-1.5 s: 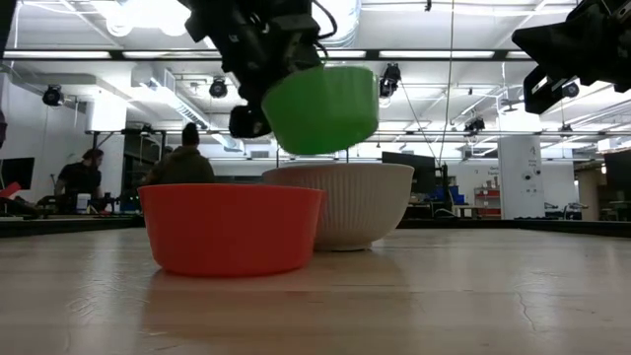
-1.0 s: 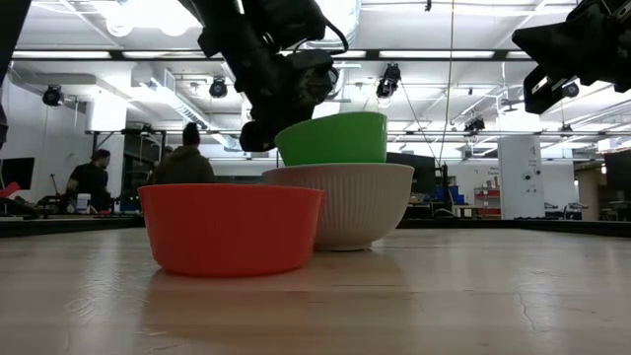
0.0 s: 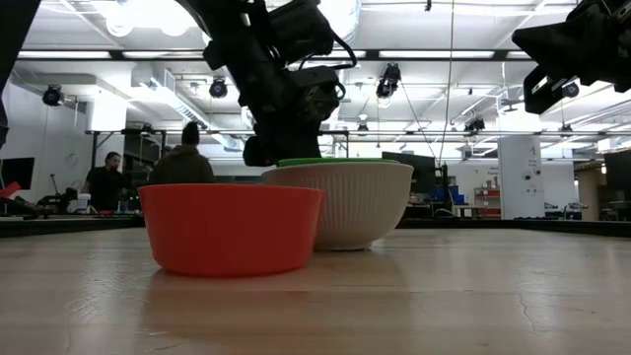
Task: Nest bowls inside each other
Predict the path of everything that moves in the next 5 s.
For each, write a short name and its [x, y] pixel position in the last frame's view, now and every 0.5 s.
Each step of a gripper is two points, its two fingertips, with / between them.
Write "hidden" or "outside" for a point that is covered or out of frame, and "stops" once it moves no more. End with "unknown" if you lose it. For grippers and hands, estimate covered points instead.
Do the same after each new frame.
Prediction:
red bowl: [232, 229] [232, 229] [232, 229] [232, 229] [232, 229] [232, 229] [232, 229] [232, 229] [232, 229] [210, 231] [193, 222]
robot's left gripper: [330, 157]/[333, 152] [327, 153]/[334, 142] [327, 136]/[333, 125] [317, 114]/[322, 100] [271, 85]/[273, 67] [205, 121]/[209, 102] [184, 123]/[184, 99] [173, 149]/[175, 124] [179, 179]/[183, 155] [178, 197]/[183, 174] [182, 187]/[184, 180]

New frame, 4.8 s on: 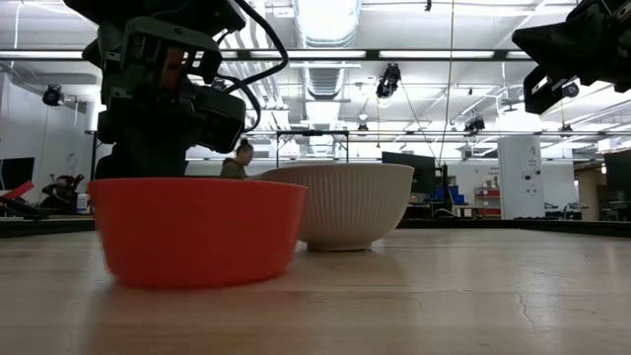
red bowl: [197, 232] [187, 208] [176, 185] [166, 162] [191, 139] [217, 117] [246, 96] [276, 92] [304, 85] [319, 98] [326, 128]
robot's left gripper: [181, 191]/[184, 176] [184, 183]/[184, 182] [181, 181]/[181, 180] [181, 174]/[182, 174] [193, 160]/[193, 160] [222, 133]/[222, 133] [245, 87]/[245, 87] [264, 94]/[264, 94] [287, 88]/[287, 88] [303, 94]/[303, 93] [315, 130]/[315, 129]

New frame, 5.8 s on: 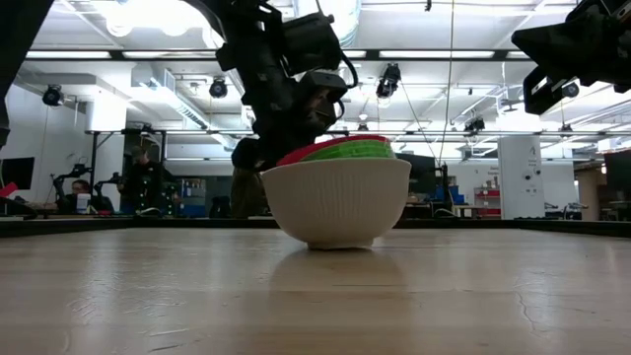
red bowl: [336, 174] [336, 183] [335, 189] stops
robot's left gripper: [321, 164]/[324, 161] [328, 145]/[335, 136] [349, 106]/[356, 95] [355, 67]/[360, 53] [332, 18]/outside [274, 17]/outside [216, 18]/outside [173, 23]/[160, 0] [149, 30]/[132, 8] [134, 39]/[116, 17] [128, 55]/[109, 33]

